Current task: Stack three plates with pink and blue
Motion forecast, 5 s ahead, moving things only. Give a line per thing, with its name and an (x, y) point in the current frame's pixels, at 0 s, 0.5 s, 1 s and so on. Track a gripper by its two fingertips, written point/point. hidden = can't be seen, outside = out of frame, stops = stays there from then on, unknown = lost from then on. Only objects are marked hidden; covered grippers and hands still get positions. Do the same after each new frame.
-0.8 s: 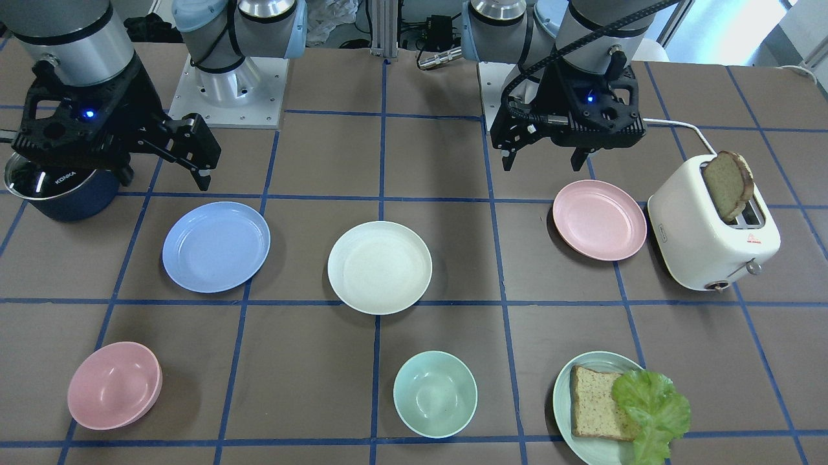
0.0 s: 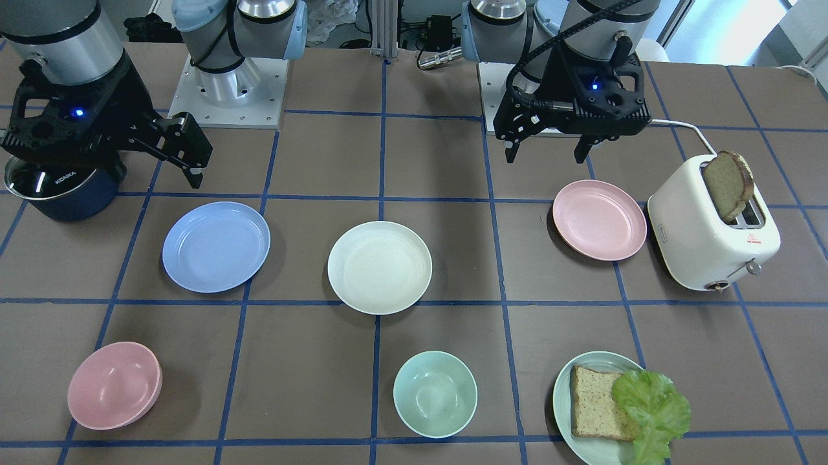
blue plate: (216, 247) (216, 247) (216, 247) (216, 247) (217, 247) (218, 247) (220, 247) (213, 247) (206, 248) (198, 249) (198, 250)
pink plate: (599, 220) (599, 220) (599, 220) (599, 220) (598, 223) (596, 229) (594, 234) (549, 241) (497, 248) (446, 256) (419, 260)
robot's left gripper: (573, 160)/(511, 159) (574, 165)/(513, 165) (593, 178)/(542, 183) (582, 200)/(541, 206) (569, 210)/(540, 214) (554, 218)/(550, 218) (549, 224)/(547, 224) (537, 233)/(535, 233) (483, 239)/(480, 238) (400, 239)/(398, 238) (340, 240)/(338, 240)
robot's right gripper: (198, 184)/(128, 179) (184, 212)/(123, 209) (178, 229)/(125, 223) (193, 231)/(145, 225) (189, 231)/(145, 225) (191, 238)/(152, 232) (189, 241)/(170, 238) (180, 240)/(177, 239) (168, 240)/(165, 240) (148, 237)/(146, 237) (146, 235)/(143, 235)

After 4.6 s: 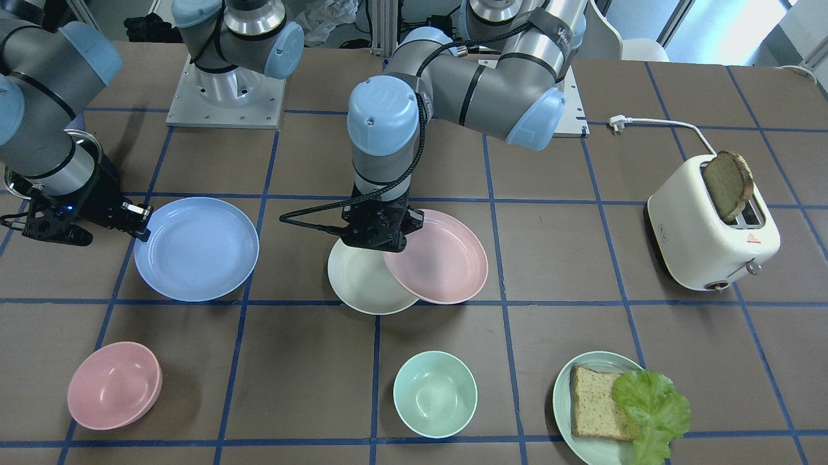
blue plate: (197, 249) (198, 250) (199, 250) (213, 251) (273, 256) (334, 260) (360, 260) (370, 259) (373, 261) stops
pink plate: (435, 257) (414, 261) (394, 264) (378, 267) (378, 267) (378, 267) (378, 267) (378, 267) hidden hidden hidden
robot's left gripper: (385, 240)/(383, 240) (334, 240)/(332, 240) (343, 246)/(323, 242) (401, 245)/(349, 239) (497, 235)/(440, 232) (540, 177)/(479, 175) (545, 167)/(483, 165) stops
robot's right gripper: (147, 237)/(145, 237) (146, 235)/(143, 235) (139, 237)/(137, 236) (159, 238)/(156, 237) (230, 238)/(228, 237) (295, 242)/(293, 242) (314, 242)/(312, 242) (321, 241)/(319, 240) (322, 244)/(319, 244) (326, 244)/(321, 242) (338, 253)/(304, 245)

